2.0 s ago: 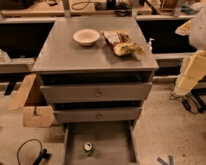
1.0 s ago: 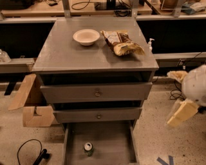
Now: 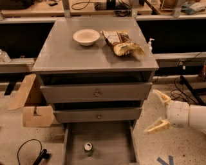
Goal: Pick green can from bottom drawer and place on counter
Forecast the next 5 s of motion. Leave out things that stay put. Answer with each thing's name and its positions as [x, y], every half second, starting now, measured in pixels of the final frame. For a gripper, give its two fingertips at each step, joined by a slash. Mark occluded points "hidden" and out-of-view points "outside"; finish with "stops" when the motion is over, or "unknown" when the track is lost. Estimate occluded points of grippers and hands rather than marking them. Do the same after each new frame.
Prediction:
green can: [89, 149] [89, 149] [89, 149] [89, 149] [89, 149] [89, 149] [89, 149] [89, 149] [89, 149] [89, 148] [89, 145]
white gripper with yellow fingers: [154, 91]/[145, 132] [151, 94]/[143, 135] [138, 101]/[131, 140] [123, 112]/[117, 147] [115, 122]/[110, 154] [113, 124]/[108, 155] [103, 127]/[100, 158] [95, 132]/[94, 162] [90, 134]/[90, 162] [85, 138]/[85, 156] [84, 138]/[84, 150]

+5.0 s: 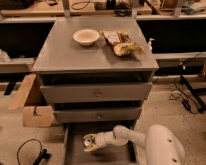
green can: [89, 145] [96, 143] [102, 136] [106, 120] [104, 98] [100, 82] [97, 76] [89, 50] [78, 24] [69, 25] [62, 33]
white gripper with yellow fingers: [84, 138]/[84, 150] [90, 136]/[91, 149] [95, 127]/[96, 141] [99, 110]/[99, 125] [97, 86]/[95, 101] [93, 69]/[90, 83] [90, 63]/[87, 76] [83, 35]/[77, 47] [71, 8]/[65, 18] [62, 11]/[57, 19] [56, 21]/[50, 29]

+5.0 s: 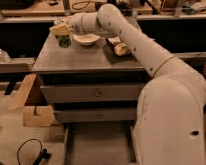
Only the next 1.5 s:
green can: [62, 33] [58, 43] [54, 47] [54, 47]
white gripper with yellow fingers: [56, 21]/[50, 29] [52, 31]/[46, 39] [47, 35]/[41, 43] [47, 35]/[41, 42]

